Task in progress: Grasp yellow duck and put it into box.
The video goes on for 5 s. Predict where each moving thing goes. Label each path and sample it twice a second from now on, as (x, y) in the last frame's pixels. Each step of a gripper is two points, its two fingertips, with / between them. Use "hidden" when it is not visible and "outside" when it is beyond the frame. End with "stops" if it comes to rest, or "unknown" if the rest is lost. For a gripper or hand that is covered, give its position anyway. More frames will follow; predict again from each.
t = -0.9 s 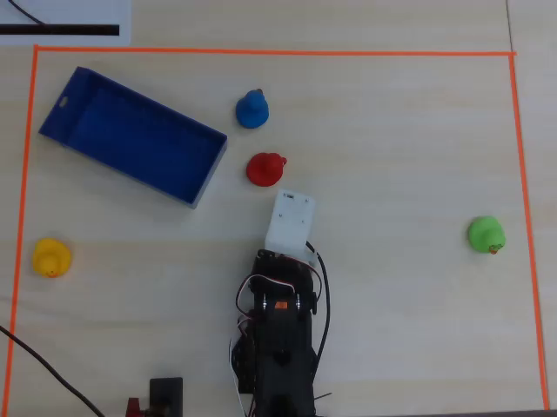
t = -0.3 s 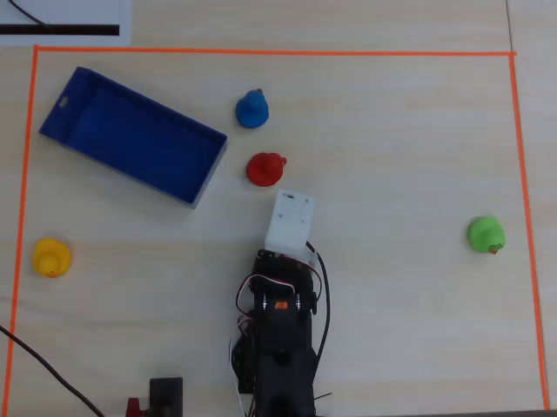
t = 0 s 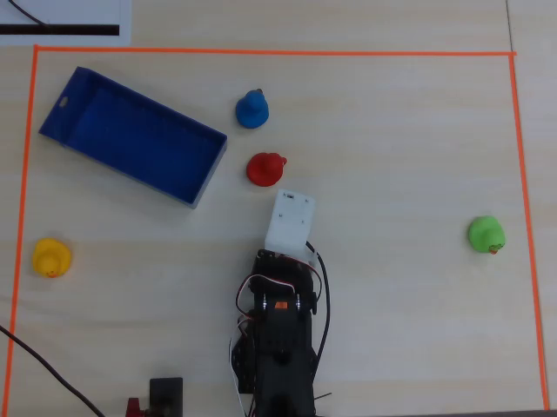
gripper: (279, 259)/(274, 257) (279, 259)/(274, 257) (279, 259)/(274, 257) (279, 259)/(274, 257) (279, 259)/(274, 257) (279, 259)/(273, 257) (279, 258)/(266, 255) (279, 261)/(251, 255) (188, 220)/(128, 207) (91, 279)/(23, 278) (67, 272)/outside

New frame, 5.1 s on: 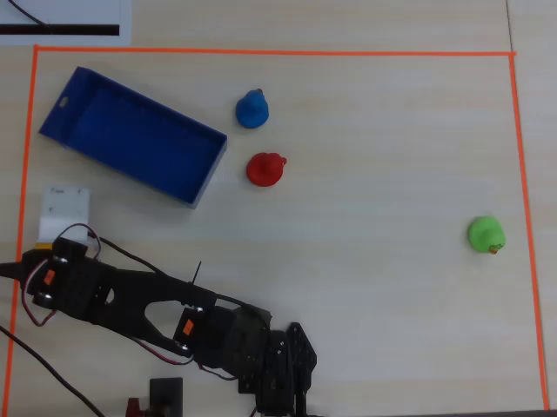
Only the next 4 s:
yellow rubber duck: (51, 258) (53, 258) (64, 249) (94, 218) (124, 187) (150, 161) (157, 159) (162, 166) (162, 166)
gripper: (70, 270)/(4, 269) (79, 266)/(17, 266) (74, 264)/(61, 264) (93, 220)/(87, 218) (201, 133)/(196, 130) (159, 170)/(154, 167) (166, 166)/(127, 142) (237, 223)/(237, 223) (275, 258)/(275, 258)

